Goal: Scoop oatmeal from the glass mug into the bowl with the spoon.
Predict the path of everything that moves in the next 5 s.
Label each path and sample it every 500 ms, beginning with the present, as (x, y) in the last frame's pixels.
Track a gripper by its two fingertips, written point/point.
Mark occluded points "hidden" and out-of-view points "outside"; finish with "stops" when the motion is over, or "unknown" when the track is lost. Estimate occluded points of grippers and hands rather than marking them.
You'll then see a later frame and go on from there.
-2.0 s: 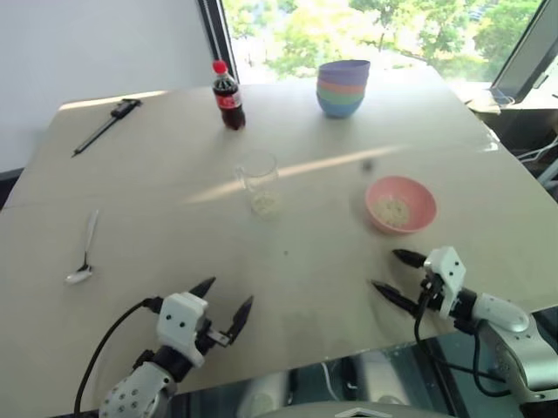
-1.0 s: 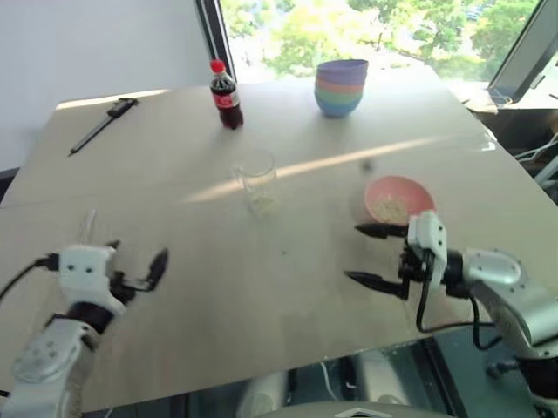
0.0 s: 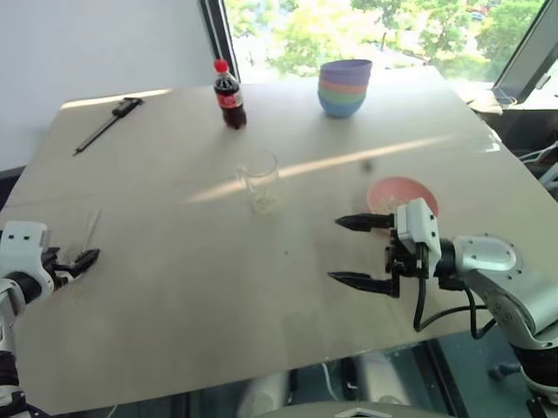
metal spoon: (85, 253) (91, 266) (162, 299) (260, 258) (278, 255) (280, 250) (282, 249) (291, 241) (303, 225) (311, 220) (311, 222)
left gripper: (60, 248)/(99, 250) (91, 269)/(96, 270) (161, 300)/(166, 303) (257, 257)/(261, 259) (276, 254)/(280, 257) (276, 252)/(279, 254) (262, 246)/(271, 250) (209, 215)/(234, 223) (213, 178)/(234, 187) (223, 164)/(241, 176) (236, 157)/(243, 163)
right gripper: (327, 273)/(335, 221) (328, 271)/(336, 221) (317, 259)/(330, 219) (285, 241)/(305, 227) (274, 223)/(292, 219) (285, 218)/(289, 216) (287, 216)/(291, 214) (302, 204)/(307, 202) (318, 186)/(322, 184) (327, 181)/(331, 179) (325, 183)/(330, 181)

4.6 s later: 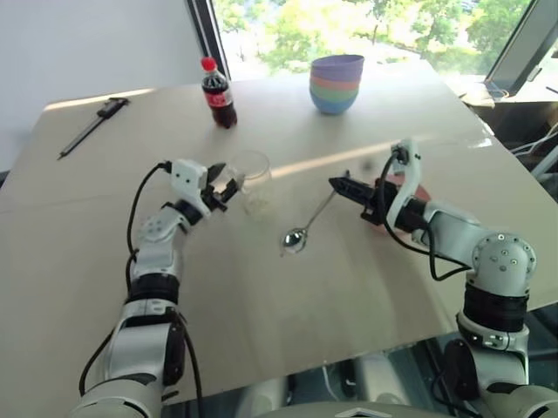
metal spoon: (312, 219) (310, 223) (326, 168) (293, 147) (289, 187) (297, 190) (310, 165) (316, 159) (324, 171) (334, 161) (341, 155)
clear glass mug: (253, 183) (256, 181) (253, 184) (268, 195) (282, 200) (288, 199) (296, 195) (296, 195) (303, 193) stops
left gripper: (226, 163)/(243, 175) (239, 156)/(242, 160) (232, 161)/(235, 165) (245, 173)/(248, 178) (261, 178)/(265, 182) (266, 177)/(270, 181) (274, 172)/(278, 176) (275, 171)/(279, 175) (280, 171)/(284, 175) stops
right gripper: (329, 180)/(333, 179) (324, 184)/(329, 182) (344, 125)/(348, 123) (301, 101)/(305, 99) (280, 163)/(283, 158) (296, 162)/(300, 159) (312, 131)/(316, 128) (316, 127)/(321, 125) (339, 131)/(344, 128) (354, 122)/(358, 120) (366, 121)/(371, 118)

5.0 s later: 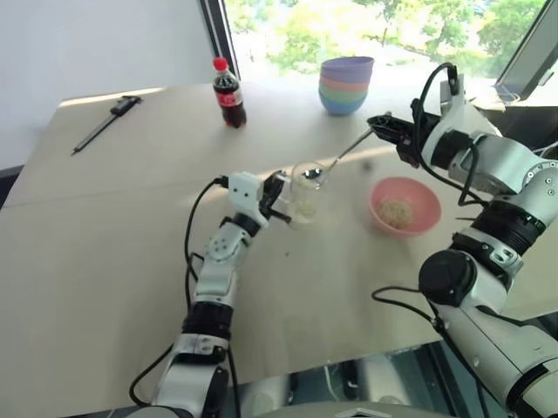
metal spoon: (341, 155) (342, 154) (353, 155) (368, 154) (392, 159) (435, 171) (443, 179) (426, 177) (374, 125) (325, 162) (306, 193)
right gripper: (366, 121)/(371, 118) (371, 125)/(375, 123) (386, 127)/(390, 125) (405, 128)/(409, 125) (432, 134)/(435, 131) (475, 149)/(478, 145) (470, 147)/(474, 145) (425, 147)/(430, 143) (398, 78)/(403, 76) (341, 116)/(345, 113) (322, 111)/(350, 107)

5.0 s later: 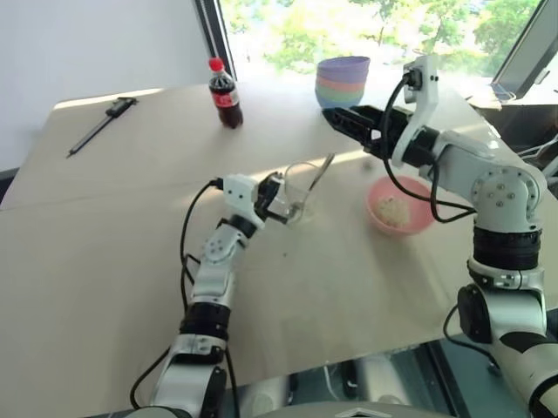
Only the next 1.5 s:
left gripper: (277, 172)/(282, 177) (265, 180)/(280, 189) (254, 196)/(272, 205) (245, 219)/(262, 228)
right gripper: (322, 111)/(350, 107) (330, 108)/(357, 104) (351, 125)/(378, 119) (370, 145)/(398, 137)

